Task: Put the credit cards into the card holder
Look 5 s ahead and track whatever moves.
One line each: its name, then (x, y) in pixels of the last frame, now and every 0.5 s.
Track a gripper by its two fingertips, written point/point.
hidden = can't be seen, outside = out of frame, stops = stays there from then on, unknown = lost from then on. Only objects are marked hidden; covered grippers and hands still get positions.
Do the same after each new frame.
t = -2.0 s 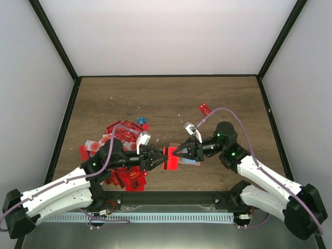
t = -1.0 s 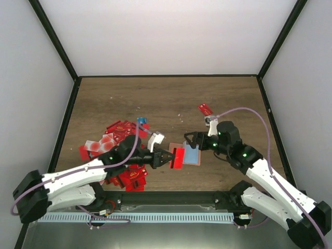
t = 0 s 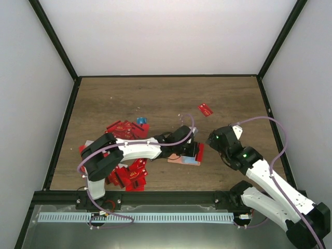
red card with black stripe: (199, 152) (185, 148) (180, 148) (181, 147) (180, 147) (180, 147) (181, 149) (182, 150) (180, 152) stops
robot's left gripper: (198, 149)/(198, 149) (183, 145)/(183, 145) (178, 146)/(178, 146) (180, 144)/(180, 144) (179, 145)/(179, 145) (179, 145)/(179, 145) (179, 147)/(179, 147) (181, 148)/(181, 148) (178, 151)/(178, 151) stops
robot's right gripper: (211, 134)/(226, 143) (202, 138)/(216, 145) (196, 145)/(207, 150) (194, 147)/(204, 151) (194, 147)/(203, 151) (193, 149)/(203, 153) (193, 149)/(202, 153) (192, 150)/(201, 154) stops

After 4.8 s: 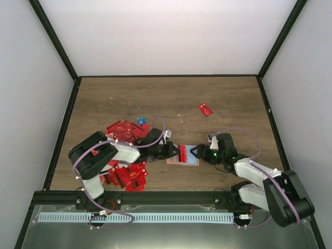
robot's left gripper: (180, 151)/(180, 151) (180, 152)/(180, 152) (182, 151)/(182, 151) (183, 152)/(183, 152) (183, 153)/(183, 153) (185, 153)/(185, 153) (184, 154)/(186, 154) (181, 154)/(187, 152) (171, 151)/(181, 151) (166, 140)/(177, 142) (177, 148)/(182, 150)

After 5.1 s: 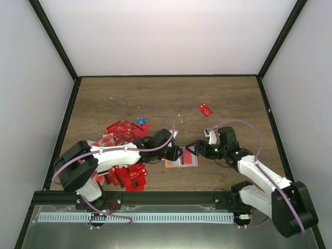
robot's left gripper: (178, 151)/(182, 152) (180, 154)/(181, 154) (181, 156)/(181, 156) (182, 156)/(182, 156) (183, 156)/(183, 156) (183, 156)/(183, 156) (183, 152)/(184, 152) (173, 145)/(175, 145) (148, 141)/(163, 141) (128, 141)/(147, 139) (123, 153)/(142, 150)
robot's right gripper: (186, 147)/(197, 150) (185, 150)/(195, 154) (185, 151)/(195, 155) (185, 151)/(195, 155) (185, 152)/(195, 156) (184, 151)/(193, 156) (183, 151)/(191, 155) (177, 152)/(186, 155) (159, 150)/(168, 152) (156, 141)/(166, 142) (152, 156)/(162, 155)

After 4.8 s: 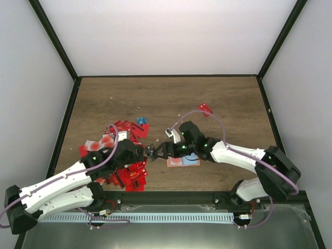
robot's left gripper: (124, 151)/(143, 149) (122, 155)/(138, 149) (125, 155)/(135, 147) (125, 151)/(134, 143) (126, 152)/(134, 144) (126, 150)/(134, 142) (125, 148)/(132, 141) (123, 151)/(130, 144) (125, 151)/(132, 143) (127, 153)/(134, 145) (128, 149)/(135, 141)
robot's right gripper: (153, 154)/(163, 153) (144, 151)/(155, 150) (132, 140)/(137, 139) (134, 141)/(138, 141) (135, 141)/(138, 141) (134, 142)/(137, 141) (131, 145)/(134, 144) (130, 145)/(133, 144) (130, 143)/(134, 143) (130, 143)/(133, 143) (131, 140)/(134, 140)

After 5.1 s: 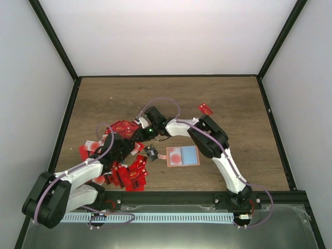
white card with red circles: (135, 148) (135, 149) (134, 150) (133, 150) (133, 150) (135, 150) (135, 150) (136, 151) (138, 154) (138, 157) (138, 159)
robot's left gripper: (127, 149)/(134, 142) (128, 150)/(135, 144) (128, 148)/(134, 144) (130, 144)/(135, 140) (125, 146)/(134, 141) (124, 155)/(134, 149) (126, 153)/(136, 147) (128, 153)/(137, 147) (130, 156)/(140, 152) (130, 160)/(140, 156) (125, 167)/(135, 162)
robot's right gripper: (130, 142)/(134, 141) (131, 144)/(134, 144) (132, 149)/(135, 149) (130, 159)/(133, 159) (134, 153)/(136, 153) (136, 145)/(139, 144) (136, 142)/(140, 141) (136, 143)/(140, 142) (138, 147)/(142, 146) (139, 150)/(142, 150) (139, 151)/(143, 150)

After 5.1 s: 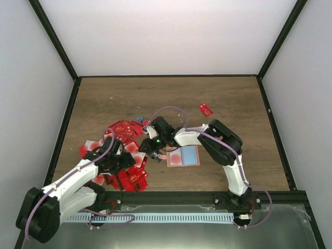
red card with gold lettering: (134, 177) (134, 177) (134, 177) (134, 177) (134, 177) (134, 177) (135, 176) (134, 175) (140, 167) (152, 151) (164, 136)
robot's left gripper: (125, 167)/(135, 162) (130, 164)/(139, 159) (131, 164)/(139, 159) (132, 163)/(141, 158) (127, 170)/(135, 168) (128, 177)/(131, 176) (129, 177)/(130, 177) (130, 176)/(130, 176) (128, 176)/(131, 175) (130, 160)/(138, 158) (151, 138)/(157, 134)
robot's right gripper: (139, 151)/(143, 150) (140, 151)/(143, 151) (140, 152)/(144, 151) (144, 159)/(147, 159) (142, 165)/(148, 163) (143, 173)/(149, 171) (142, 173)/(149, 171) (141, 174)/(146, 173) (142, 173)/(143, 173) (151, 155)/(152, 155) (170, 137)/(170, 137)

